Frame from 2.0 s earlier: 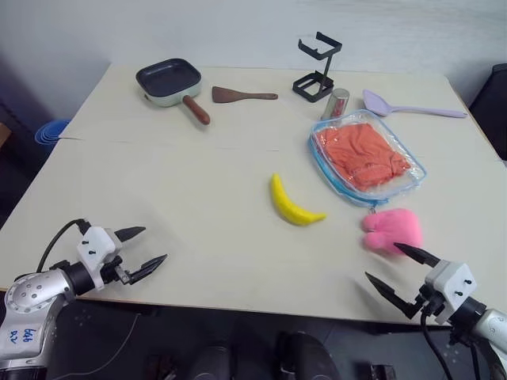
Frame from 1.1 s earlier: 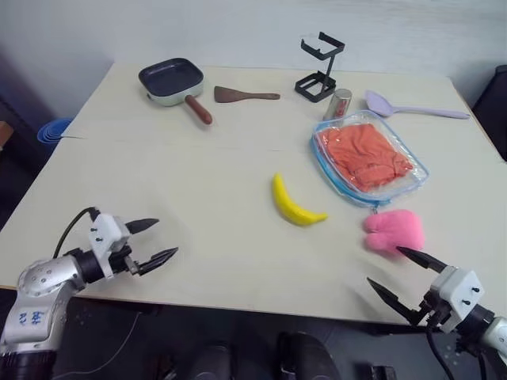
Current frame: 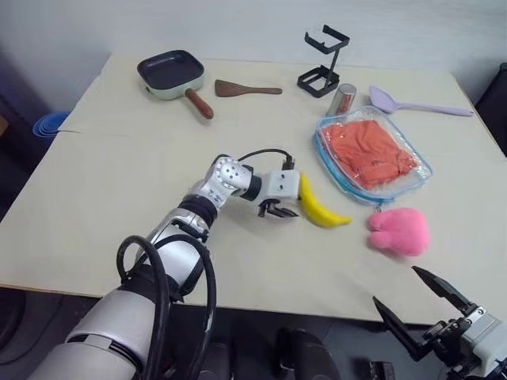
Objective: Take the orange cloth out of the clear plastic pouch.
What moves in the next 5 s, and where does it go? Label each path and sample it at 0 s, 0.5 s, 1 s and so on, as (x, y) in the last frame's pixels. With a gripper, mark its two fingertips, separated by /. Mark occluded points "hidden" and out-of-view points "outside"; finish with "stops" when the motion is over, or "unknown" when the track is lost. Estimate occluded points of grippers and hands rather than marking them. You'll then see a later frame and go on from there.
yellow banana: (317, 207) (316, 206) (315, 206) (264, 190) (167, 192) (132, 224) (132, 224) hidden (126, 225) stops
clear plastic pouch with blue zipper: (373, 156) (370, 155) (367, 154) (357, 153) (350, 151) (358, 152) (356, 145) (335, 149) (274, 176) (261, 190) (263, 189)
orange cloth: (368, 154) (366, 152) (363, 151) (352, 150) (345, 149) (353, 149) (352, 142) (330, 146) (265, 173) (253, 189) (255, 187)
pink plush toy: (401, 231) (398, 230) (394, 228) (386, 225) (379, 222) (385, 225) (379, 222) stops
left gripper: (301, 197)/(299, 216) (310, 198)/(307, 219) (318, 199)/(314, 222) (266, 190)/(266, 203) (172, 180)/(182, 191) (146, 181)/(166, 201) (191, 195)/(199, 229) (199, 204)/(208, 239) (183, 209)/(194, 244) (173, 215)/(184, 248) (172, 216)/(182, 251)
right gripper: (412, 266)/(372, 296) (421, 271)/(378, 299) (430, 276)/(384, 302) (380, 242)/(343, 278) (337, 214)/(311, 257) (344, 197)/(320, 230) (312, 146)/(295, 168) (301, 152)/(294, 162) (272, 201)/(269, 207) (263, 215)/(258, 231) (297, 208)/(290, 238)

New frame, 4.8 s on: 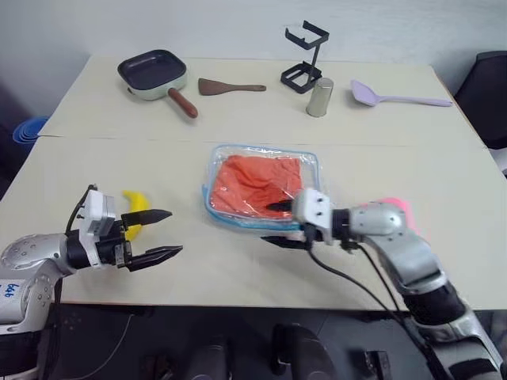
yellow banana: (128, 224) (128, 226) (128, 227) (133, 225) (135, 223) (140, 223) (143, 223) stops
clear plastic pouch with blue zipper: (263, 188) (262, 189) (261, 189) (264, 189) (264, 187) (267, 186) (269, 186) (267, 185) (265, 183) (270, 185) (277, 190)
orange cloth: (256, 187) (255, 188) (254, 188) (258, 187) (257, 185) (261, 184) (263, 184) (261, 183) (259, 181) (263, 183) (270, 189)
pink plush toy: (383, 219) (379, 220) (370, 224) (327, 242) (299, 253) (302, 255) (307, 256) (292, 252) (264, 243) (233, 233) (214, 222)
left gripper: (173, 214)/(183, 247) (172, 221)/(181, 256) (173, 219)/(182, 256) (181, 216)/(191, 252) (185, 217)/(195, 251) (240, 220)/(243, 258) (298, 230)/(299, 261) (293, 236)/(294, 254) (259, 234)/(261, 244) (234, 224)/(236, 235) (233, 211)/(230, 231)
right gripper: (265, 207)/(260, 237) (345, 209)/(335, 238) (372, 219)/(363, 236) (329, 238)/(323, 248) (300, 241)/(297, 273) (343, 221)/(339, 263) (358, 203)/(355, 244) (336, 204)/(335, 234) (315, 212)/(316, 223) (317, 220)/(318, 230) (337, 228)/(334, 255)

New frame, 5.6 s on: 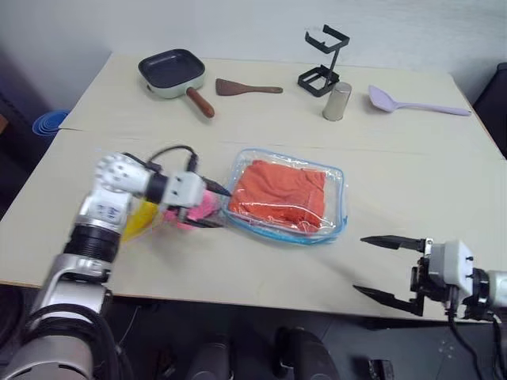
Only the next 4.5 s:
yellow banana: (140, 216) (136, 217) (135, 218) (132, 218) (132, 218) (127, 219) (122, 221) (120, 222) (120, 222) (119, 226)
clear plastic pouch with blue zipper: (286, 196) (292, 196) (298, 196) (298, 192) (295, 192) (288, 190) (281, 188) (277, 182) (277, 184) (267, 184)
orange cloth: (279, 196) (285, 192) (291, 192) (290, 191) (288, 190) (320, 197) (351, 205) (416, 162) (421, 213) (415, 217)
pink plush toy: (192, 208) (194, 208) (202, 208) (202, 209) (201, 209) (198, 209) (195, 209) (196, 209) (197, 211) (190, 211)
left gripper: (232, 195)/(224, 226) (250, 203)/(247, 213) (261, 196)/(262, 201) (264, 201)/(265, 207) (268, 202)/(269, 207) (256, 194)/(257, 198) (244, 185)/(246, 189) (240, 185)/(243, 189) (232, 199)/(234, 209) (184, 222)/(187, 252)
right gripper: (360, 239)/(353, 286) (338, 246)/(328, 292) (300, 219)/(282, 252) (288, 206)/(269, 225) (276, 213)/(271, 221) (325, 204)/(322, 211) (375, 194)/(374, 200) (449, 150)/(449, 157) (425, 232)/(420, 250) (387, 237)/(372, 279)

